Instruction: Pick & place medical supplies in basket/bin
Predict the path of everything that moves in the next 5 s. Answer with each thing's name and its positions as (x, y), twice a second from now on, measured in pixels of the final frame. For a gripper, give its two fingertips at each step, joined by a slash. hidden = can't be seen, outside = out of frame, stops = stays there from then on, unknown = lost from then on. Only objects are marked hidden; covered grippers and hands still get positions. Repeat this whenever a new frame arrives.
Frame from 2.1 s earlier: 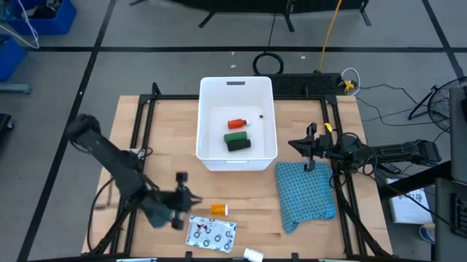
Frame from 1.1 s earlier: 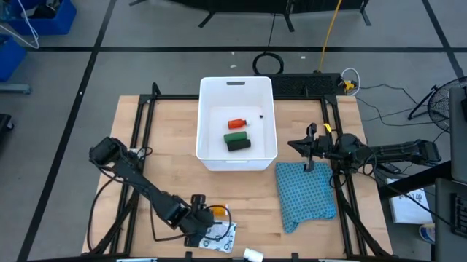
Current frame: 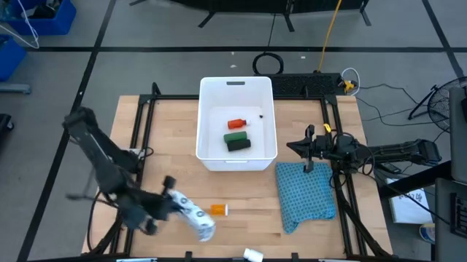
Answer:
white patterned pouch: (192, 215) (178, 186) (174, 159) (199, 145) (224, 130) (238, 120) stops
red bottle with white tip: (238, 124) (238, 124) (238, 124) hidden hidden (243, 108) stops
robot's left gripper: (185, 209)/(185, 209) (169, 174)/(169, 175) (164, 146)/(164, 146) (222, 107)/(222, 107) (233, 114)/(233, 114) (234, 115)/(236, 119) (221, 113)/(222, 125) (189, 147)/(189, 147) (191, 161)/(191, 161) (188, 158)/(188, 158) (187, 167)/(187, 167)

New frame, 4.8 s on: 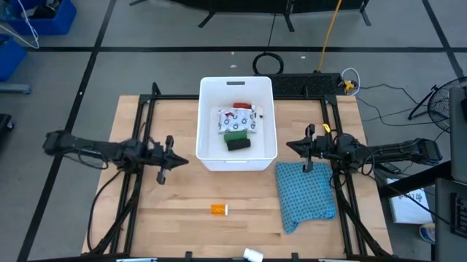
orange pill bottle with white cap: (219, 210) (219, 210) (219, 210) hidden hidden hidden (194, 167) (176, 136) (193, 114) (215, 114) (228, 128)
robot's left gripper: (189, 162)/(189, 162) (195, 176)/(195, 176) (211, 196)/(211, 205) (218, 201)/(216, 219) (221, 201)/(218, 215) (219, 205)/(216, 213) (196, 164)/(195, 174) (175, 130)/(178, 138) (181, 112)/(186, 119) (231, 118)/(233, 126) (233, 136)/(234, 143)

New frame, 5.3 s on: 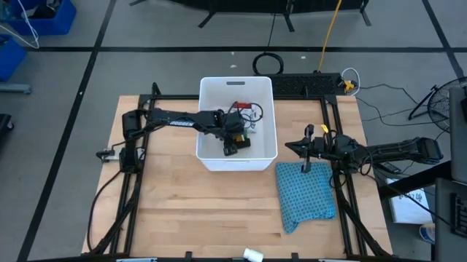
robot's left gripper: (233, 137)/(234, 144) (232, 128)/(234, 143) (199, 116)/(200, 128) (180, 144)/(180, 145) (179, 157)/(179, 157) (187, 160)/(187, 160) (188, 160)/(188, 161) (188, 160)/(188, 162) (188, 156)/(188, 157) stops
robot's right gripper: (285, 145)/(285, 145) (285, 145)/(285, 145) (285, 145)/(285, 145) (286, 145)/(286, 145) (286, 148)/(286, 148) (286, 147)/(286, 147) (286, 146)/(286, 146) (267, 186)/(267, 186) (243, 229)/(243, 228) (247, 255)/(249, 239) outside/(256, 247)

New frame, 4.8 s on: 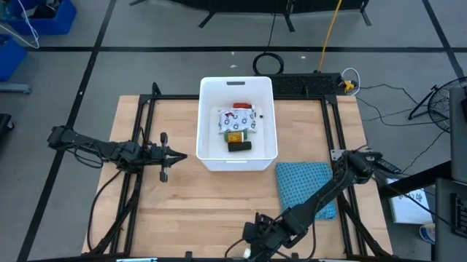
white pill bottle: (253, 255) (253, 255) hidden hidden (252, 228) (275, 185) (283, 164) (266, 123) (236, 98) (231, 121) (227, 142)
robot's right gripper: (249, 259)/(252, 241) outside/(255, 249) outside/(255, 247) (252, 254)/(253, 245) (250, 233)/(247, 223) (276, 185)/(274, 176) (285, 175)/(283, 166) (267, 134)/(268, 125) (237, 104)/(239, 96) (234, 125)/(234, 119) (231, 146)/(229, 140)

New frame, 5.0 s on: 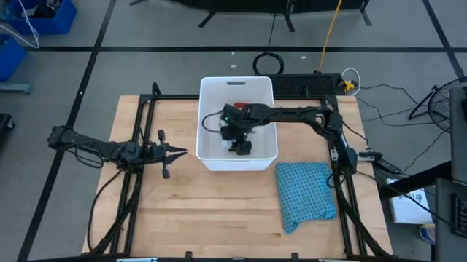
white pill bottle: (227, 142) hidden (220, 149) (216, 151) (213, 151) stops
robot's right gripper: (231, 146)/(229, 140) (233, 151)/(231, 144) (235, 145)/(234, 134) (241, 135)/(240, 128) (267, 140)/(267, 139) (286, 147)/(286, 147) (290, 148)/(290, 148) (288, 148)/(288, 148) (289, 147)/(289, 147) (290, 149)/(290, 149) (291, 153)/(291, 153)

